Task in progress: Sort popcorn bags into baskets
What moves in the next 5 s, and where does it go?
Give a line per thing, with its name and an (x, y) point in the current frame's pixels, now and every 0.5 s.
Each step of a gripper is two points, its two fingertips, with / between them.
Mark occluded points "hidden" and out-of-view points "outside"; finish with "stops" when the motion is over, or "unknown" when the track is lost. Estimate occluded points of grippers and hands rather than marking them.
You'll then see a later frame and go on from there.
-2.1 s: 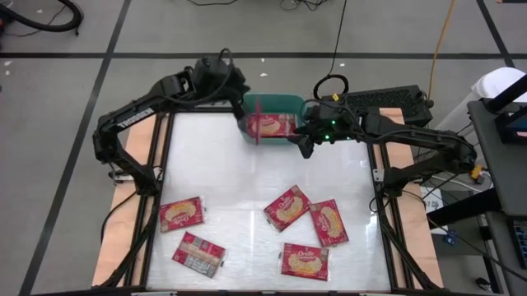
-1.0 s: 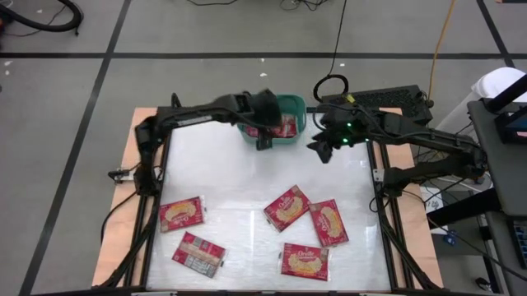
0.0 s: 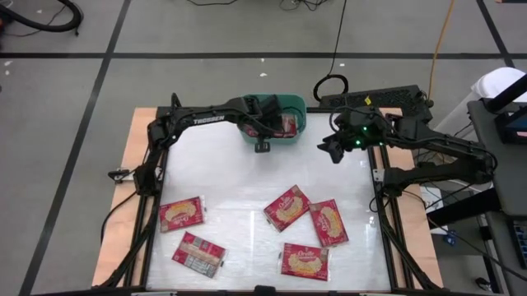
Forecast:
red popcorn bag: (263, 121) (262, 122) (261, 122) (260, 122) (260, 122) (260, 122) (260, 122) (260, 122) (258, 121) (257, 116) (259, 103)
robot's left gripper: (270, 135)/(270, 136) (267, 128)/(266, 137) (266, 136)/(266, 136) (269, 120)/(269, 120) (244, 106)/(244, 107) (226, 110)/(227, 110) (223, 133)/(224, 133) (226, 128)/(227, 129) (226, 128)/(227, 129) (226, 128)/(227, 129) (232, 118)/(233, 118)
robot's right gripper: (318, 146)/(323, 141) (316, 147)/(321, 142) (315, 145)/(319, 140) (315, 139)/(321, 135) (281, 112)/(286, 111) (263, 110)/(270, 112) (260, 117)/(270, 121) (263, 118)/(273, 120) (256, 122)/(266, 123) (258, 119)/(259, 119) (261, 103)/(261, 103)

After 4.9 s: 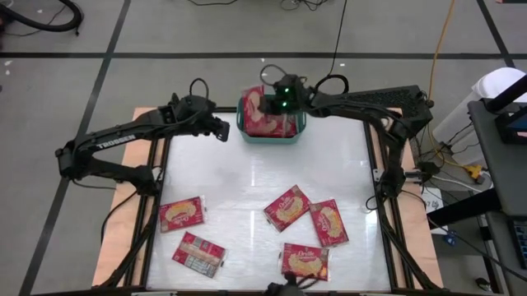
red popcorn bag: (255, 104) (272, 96) (289, 87) (295, 84) (294, 86) (273, 94) (267, 109) (269, 119) stops
robot's left gripper: (228, 124)/(229, 124) (235, 87)/(239, 86) (264, 98)/(268, 92) (274, 97)/(276, 94) (272, 91)/(272, 91) (255, 89)/(255, 89) (254, 108)/(254, 108) (251, 107)/(255, 109) (239, 105)/(244, 107) (236, 147)/(239, 150) (239, 171)/(243, 175)
robot's right gripper: (258, 108)/(258, 108) (288, 87)/(288, 87) (299, 89)/(299, 89) (297, 93)/(297, 93) (294, 99)/(294, 99) (301, 128)/(306, 128) (303, 138)/(308, 136) (303, 139)/(307, 138) (305, 164)/(310, 163) (298, 193)/(307, 191) (294, 185)/(299, 179)

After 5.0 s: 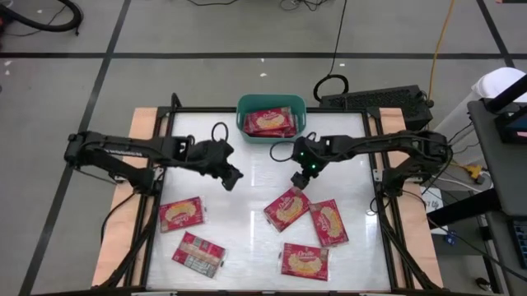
red popcorn bag: (287, 208) (287, 208) (287, 208) (286, 210) (285, 206) (289, 173) (287, 140) (271, 119) (267, 112) (265, 115) (267, 116)
robot's right gripper: (294, 185)/(299, 179) (297, 193)/(301, 184) (297, 196)/(298, 190) (295, 194)/(295, 194) (291, 188)/(291, 188) (287, 169)/(287, 169) (286, 133)/(286, 133) (274, 105)/(274, 105) (266, 96)/(266, 96) (270, 100)/(270, 100) (278, 98)/(278, 98)

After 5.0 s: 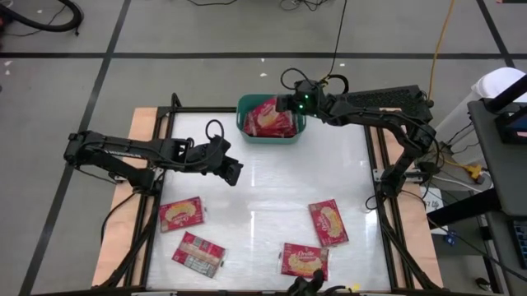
red popcorn bag: (182, 214) (182, 214) (182, 214) (182, 214) (184, 213) (187, 212) (190, 211) (197, 209) (204, 206) (220, 191) (248, 144)
robot's left gripper: (238, 162)/(243, 165) (236, 164)/(241, 168) (197, 198)/(202, 202) (189, 199)/(196, 209) (197, 200)/(204, 207) (204, 208)/(204, 208) (204, 193)/(206, 194) (203, 186)/(211, 197) (210, 192)/(211, 193) (227, 175)/(227, 175) (242, 135)/(242, 135)
robot's right gripper: (278, 98)/(278, 98) (286, 103)/(288, 103) (277, 110)/(283, 108) (285, 126)/(289, 121) (281, 141)/(285, 135) (280, 145)/(284, 139) (280, 145)/(284, 139) (280, 151)/(283, 145) (280, 153)/(284, 146) (280, 150)/(284, 144) (278, 161)/(282, 152)

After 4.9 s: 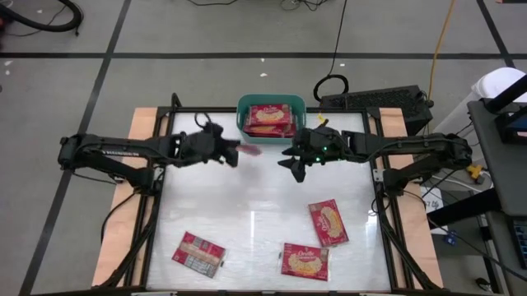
red popcorn bag: (246, 150) (254, 123) (256, 120) (257, 121) (261, 119) (270, 136) (281, 162) (287, 176) (285, 165) (281, 129) (271, 100)
robot's left gripper: (240, 143)/(240, 143) (245, 111)/(245, 111) (247, 107)/(247, 107) (248, 108)/(248, 108) (248, 109)/(248, 109) (220, 103)/(223, 106) (257, 129)/(260, 136) (281, 159)/(282, 166) (284, 155)/(284, 156) (277, 119)/(277, 119) (264, 89)/(264, 89)
robot's right gripper: (278, 162)/(282, 154) (272, 150)/(278, 138) (261, 141)/(268, 129) (264, 137)/(271, 125) (263, 135)/(264, 134) (278, 143)/(278, 143) (297, 178)/(297, 178) (301, 186)/(301, 185) (298, 176)/(299, 174) (319, 157)/(323, 151) (326, 154)/(331, 148)

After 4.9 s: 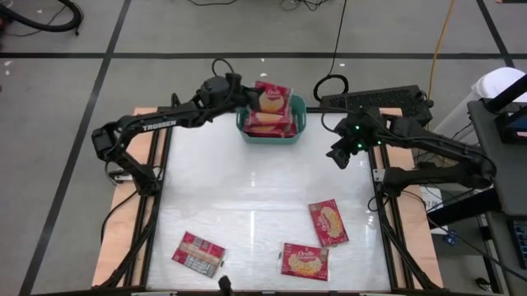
red popcorn bag: (272, 99) (270, 104) (268, 106) (270, 110) stops
red popcorn bag: (329, 223) (329, 223) (329, 223) (329, 223) (329, 223) (329, 223) (328, 223) (328, 222) (327, 220) (308, 204) (291, 158)
robot's left gripper: (264, 89)/(265, 89) (264, 95)/(265, 95) (257, 92)/(261, 93) (246, 89)/(256, 91) (244, 104)/(252, 106) (259, 145)/(263, 148) (241, 174)/(246, 178) (238, 176)/(243, 180) (238, 175)/(243, 179) (232, 171)/(237, 176) (229, 167)/(236, 171)
robot's right gripper: (326, 155)/(331, 148) (322, 150)/(327, 144) (320, 149)/(326, 144) (331, 172)/(337, 169) (335, 191)/(343, 186) (319, 209)/(316, 197) (316, 214)/(309, 202) (315, 212)/(308, 205) (312, 208)/(312, 208) (305, 189)/(305, 189) (294, 149)/(294, 149)

